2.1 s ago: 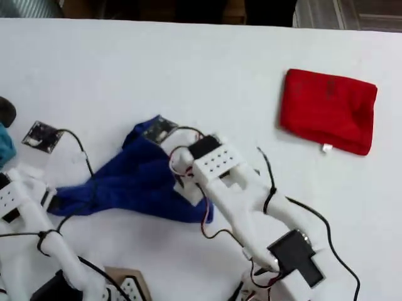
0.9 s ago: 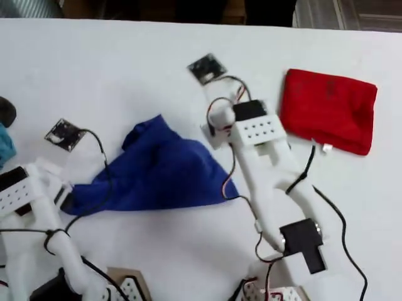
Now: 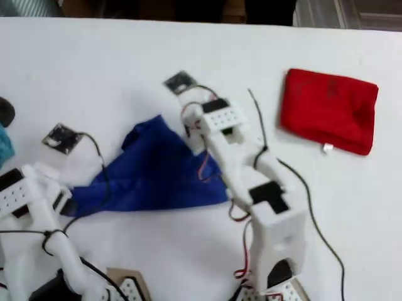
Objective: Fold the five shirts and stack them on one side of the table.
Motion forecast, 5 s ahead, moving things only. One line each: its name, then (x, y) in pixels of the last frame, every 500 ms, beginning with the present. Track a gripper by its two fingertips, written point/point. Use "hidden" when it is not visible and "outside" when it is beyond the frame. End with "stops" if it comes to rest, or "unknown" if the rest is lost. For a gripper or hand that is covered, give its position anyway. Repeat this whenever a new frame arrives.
blue printed T-shirt: (153, 175) (151, 176) (151, 175) (151, 175) (159, 171) (170, 166) (178, 166) (177, 167) (177, 168) (173, 169) (165, 163)
left gripper: (75, 207)/(74, 203) (74, 208)/(73, 203) (75, 208)/(73, 203) (75, 208)/(73, 203) (75, 208)/(73, 203) (94, 186)/(91, 180) (106, 172)/(95, 159) (116, 167)/(100, 149) (115, 175)/(103, 162) (100, 172)/(97, 168) (72, 154)/(69, 150)
right gripper: (191, 149)/(203, 135) (180, 151)/(192, 139) (178, 149)/(183, 144) (177, 147)/(180, 143) (197, 132)/(200, 128) (232, 128)/(236, 125) (269, 147)/(273, 144) (270, 154)/(274, 150) (270, 154)/(274, 151) (264, 155)/(268, 152) (257, 133)/(262, 129)

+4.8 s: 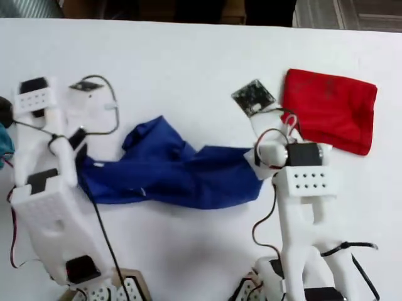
blue printed T-shirt: (169, 171) (160, 150) (144, 166) (146, 171) (145, 171) (147, 171) (148, 170) (175, 148) (202, 127) (218, 121) (218, 137)
left gripper: (85, 167)/(82, 162) (53, 135)/(49, 132) (48, 139)/(45, 135) (60, 169)/(58, 166) (60, 169)/(58, 166) (59, 170)/(57, 166) (58, 171)/(56, 167) (63, 134)/(60, 130) (69, 98)/(64, 93) (66, 77)/(60, 71) (52, 80)/(43, 73)
right gripper: (254, 156)/(258, 153) (263, 99)/(269, 94) (238, 118)/(254, 109) (182, 161)/(194, 149) (176, 158)/(185, 149) (186, 150)/(193, 144) (196, 143)/(200, 139) (250, 110)/(259, 104) (304, 77)/(317, 68) (346, 61)/(360, 51) (369, 71)/(382, 62)

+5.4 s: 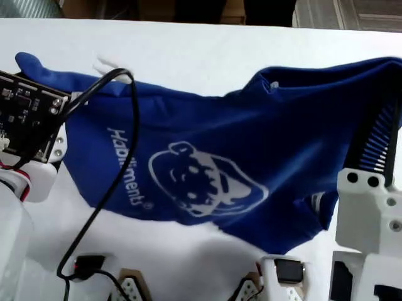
blue printed T-shirt: (217, 150) (213, 174) (208, 197) (202, 185) (191, 144) (186, 133) (189, 149) (192, 161) (191, 172) (192, 175) (192, 176)
left gripper: (40, 82)/(30, 74) (35, 116)/(23, 110) (30, 150)/(17, 145) (29, 137)/(16, 133) (67, 86)/(61, 81) (92, 72)/(88, 68) (109, 97)/(105, 94) (110, 122)/(106, 118) (101, 159)/(97, 155) (102, 183)/(98, 180) (102, 179)/(98, 176)
right gripper: (388, 79)/(400, 70) (387, 122)/(400, 115) (386, 165)/(400, 160) (367, 135)/(383, 125) (307, 66)/(317, 59) (278, 45)/(285, 41) (261, 76)/(267, 73) (257, 103)/(262, 100) (257, 150)/(262, 147) (256, 177)/(261, 174) (258, 191)/(263, 187)

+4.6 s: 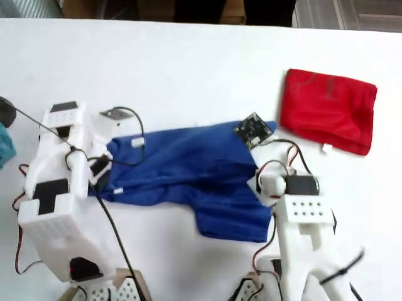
blue printed T-shirt: (193, 176) (192, 176) (190, 176) (189, 176) (188, 176) (182, 170) (182, 167) stops
left gripper: (103, 187)/(99, 184) (102, 177)/(97, 174) (105, 176)/(92, 164) (106, 158)/(90, 145) (105, 149)/(96, 138) (103, 134)/(98, 129) (102, 129)/(99, 125) (102, 137)/(88, 125) (109, 182)/(94, 167) (95, 178)/(80, 171) (86, 166)/(73, 164)
right gripper: (256, 181)/(261, 177) (258, 193)/(263, 190) (257, 197)/(268, 188) (250, 172)/(267, 161) (242, 158)/(259, 146) (243, 142)/(251, 136) (256, 128)/(261, 124) (230, 130)/(246, 120) (243, 174)/(258, 163) (244, 176)/(259, 165) (244, 177)/(260, 166)

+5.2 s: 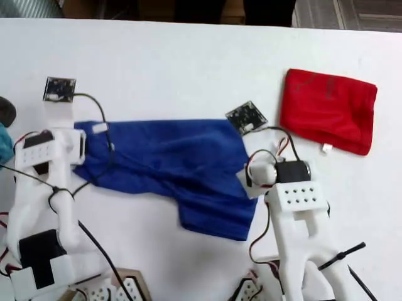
left gripper: (84, 159)/(72, 158) (86, 171)/(73, 164) (88, 182)/(76, 168) (90, 186)/(83, 169) (84, 171)/(79, 161) (89, 173)/(85, 167) (90, 184)/(87, 179) (94, 201)/(85, 179) (89, 169)/(78, 154) (100, 153)/(90, 144) (92, 150)/(80, 137)

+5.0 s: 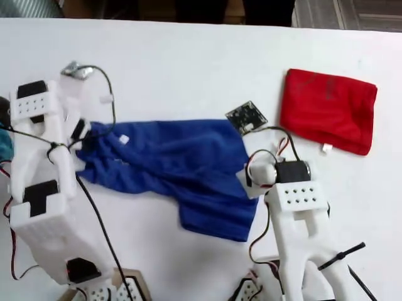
blue printed T-shirt: (179, 168) (179, 168) (180, 168) (182, 168) (180, 168) (180, 166) (175, 168) (171, 169) stops
left gripper: (92, 150)/(80, 137) (84, 178)/(79, 154) (90, 177)/(87, 159) (92, 167)/(90, 162) (86, 159)/(84, 154) (77, 146)/(76, 142) (77, 175)/(75, 154) (78, 195)/(76, 163) (87, 177)/(79, 154) (83, 163)/(75, 151) (79, 153)/(71, 144)

